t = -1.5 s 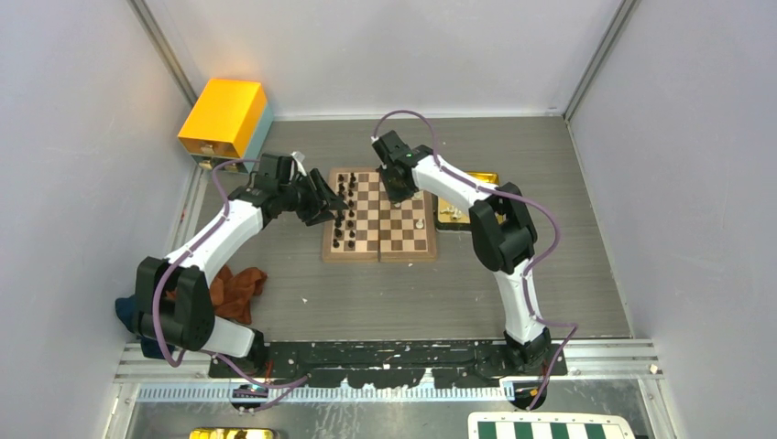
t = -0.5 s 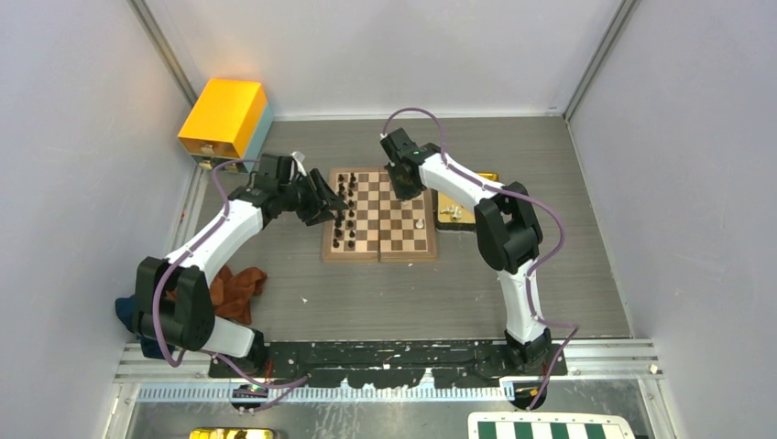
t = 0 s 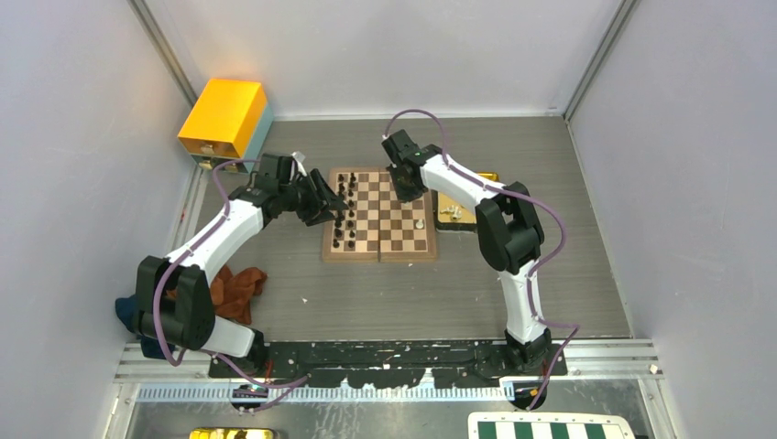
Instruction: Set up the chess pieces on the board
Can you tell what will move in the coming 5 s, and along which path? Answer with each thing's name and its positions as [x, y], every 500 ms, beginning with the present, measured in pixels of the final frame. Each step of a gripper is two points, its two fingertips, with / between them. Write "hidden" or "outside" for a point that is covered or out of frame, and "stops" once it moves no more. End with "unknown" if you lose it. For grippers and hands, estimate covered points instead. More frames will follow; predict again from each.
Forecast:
right gripper: [402, 200]/[409, 199] [408, 200]/[416, 199] [415, 201]/[423, 200] [421, 201]/[430, 200] [428, 201]/[436, 200] [434, 201]/[443, 201] [441, 201]/[450, 201] [447, 202]/[457, 201] [454, 202]/[463, 201] [460, 202]/[470, 202] [467, 202]/[477, 202]

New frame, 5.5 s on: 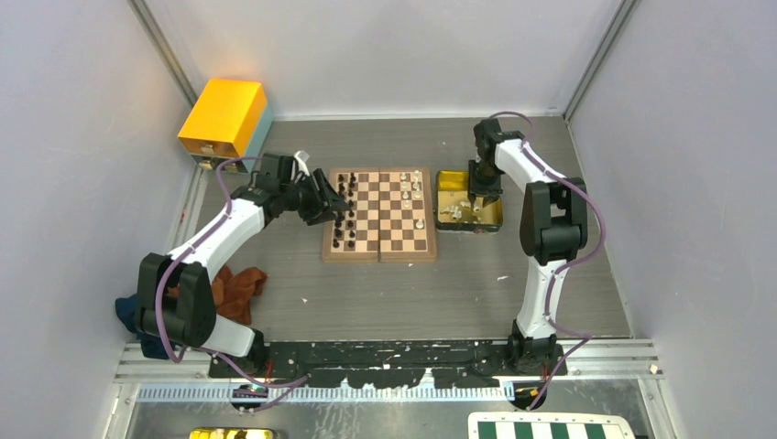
tall white chess piece: [478, 205] [478, 205] [478, 205] [478, 205] [478, 204] [480, 201] [480, 199] hidden hidden hidden [396, 209]
left gripper: [348, 206]/[338, 217] [348, 206]/[338, 217] [348, 206]/[338, 217] [348, 206]/[338, 217] [348, 206]/[338, 217] [348, 206]/[338, 217] [351, 204]/[341, 215] [365, 197]/[356, 208] [388, 192]/[379, 203] [400, 190]/[395, 202] [401, 195]/[395, 206]
right gripper: [474, 203]/[484, 203] [472, 205]/[483, 205] [473, 205]/[483, 205] [474, 204]/[482, 204] [474, 203]/[481, 203] [476, 201]/[483, 201] [469, 201]/[476, 201] [436, 212]/[442, 211] [409, 227]/[416, 225] [404, 229]/[410, 226] [402, 226]/[408, 223]

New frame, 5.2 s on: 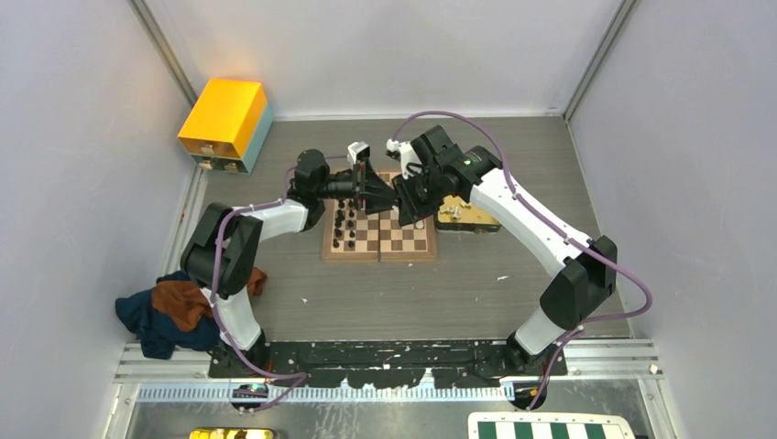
right gripper: [401, 224]/[407, 222] [401, 223]/[407, 221] [400, 222]/[406, 220] [398, 223]/[404, 221] [397, 225]/[404, 223] [397, 226]/[404, 223] [396, 227]/[405, 223] [396, 227]/[407, 223] [404, 223]/[415, 220] [412, 220]/[423, 217] [437, 215]/[448, 214]

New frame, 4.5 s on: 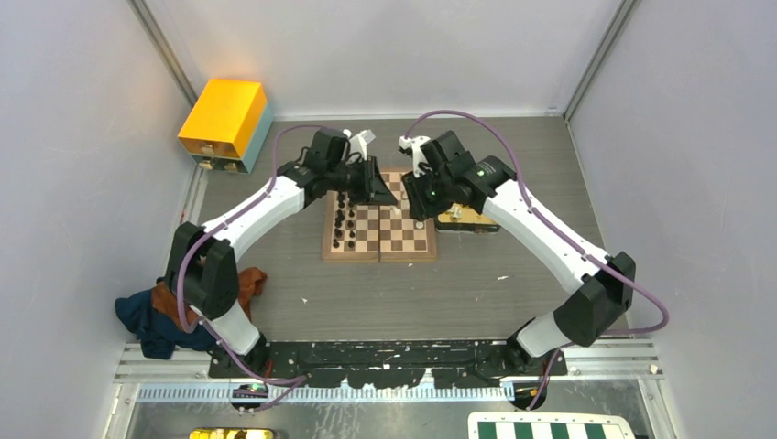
left gripper: [399, 204]/[396, 206] [411, 210]/[404, 211] [421, 205]/[414, 205] [425, 210]/[418, 210] stops
right gripper: [413, 219]/[424, 217] [437, 215]/[448, 214] [442, 216]/[453, 216] [451, 217]/[462, 217] stops

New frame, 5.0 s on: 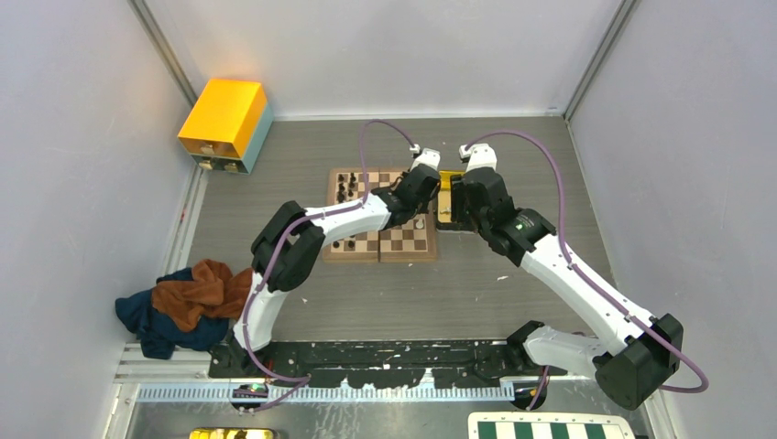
left gripper: [424, 211]/[416, 211] [424, 211]/[416, 211] [424, 212]/[416, 212] [424, 213]/[415, 213] [424, 215]/[414, 215] [425, 214]/[413, 214] [416, 216]/[404, 216] [388, 222]/[376, 222] [370, 229]/[358, 229] [362, 234]/[350, 234] [359, 236]/[347, 236]
right gripper: [454, 221]/[465, 221] [454, 222]/[464, 222] [454, 222]/[464, 222] [454, 222]/[464, 222] [454, 222]/[464, 222] [454, 222]/[464, 222] [452, 222]/[462, 222] [439, 220]/[449, 220] [421, 218]/[430, 218] [409, 219]/[418, 219] [407, 218]/[417, 218]

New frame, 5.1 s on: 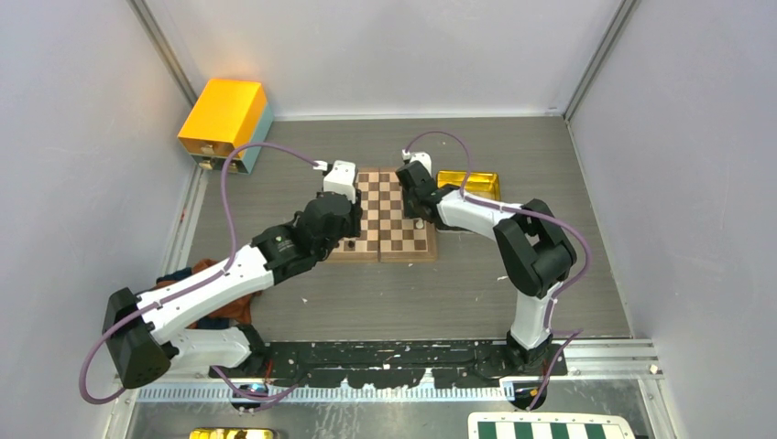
left gripper: [358, 236]/[346, 236] [358, 236]/[346, 236] [358, 236]/[346, 236] [368, 229]/[356, 229] [371, 227]/[354, 226] [372, 224]/[352, 222] [370, 223]/[350, 220] [369, 222]/[350, 219] stops
right gripper: [407, 217]/[416, 217] [407, 216]/[416, 216] [408, 217]/[418, 217] [420, 197]/[429, 197] [436, 201]/[447, 201] [446, 205]/[459, 205] [448, 208]/[459, 208] [450, 209]/[458, 209] [451, 207]/[458, 207] [457, 194]/[464, 194] [428, 196]/[436, 196]

